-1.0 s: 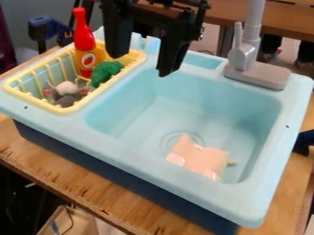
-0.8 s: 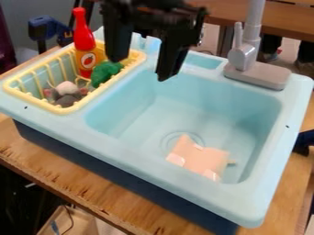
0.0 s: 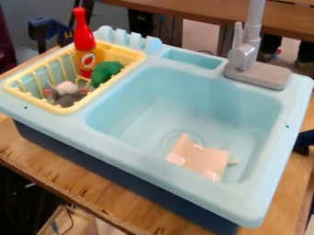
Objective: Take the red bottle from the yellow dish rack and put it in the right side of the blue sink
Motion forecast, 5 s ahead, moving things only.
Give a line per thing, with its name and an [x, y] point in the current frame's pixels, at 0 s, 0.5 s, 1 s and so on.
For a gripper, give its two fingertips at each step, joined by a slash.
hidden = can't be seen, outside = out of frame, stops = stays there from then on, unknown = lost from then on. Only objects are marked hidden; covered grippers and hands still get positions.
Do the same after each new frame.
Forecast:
red bottle: [85, 47] [85, 47] [85, 47] [85, 47] [85, 47] [85, 47] [80, 36] [66, 7] [120, 20] [177, 64] [233, 114]
black robot gripper: outside outside outside outside [55, 15]/[84, 18] [73, 26]/[92, 25] [74, 28]/[87, 27] outside outside [165, 38]/[182, 39] [223, 88]/[241, 91]

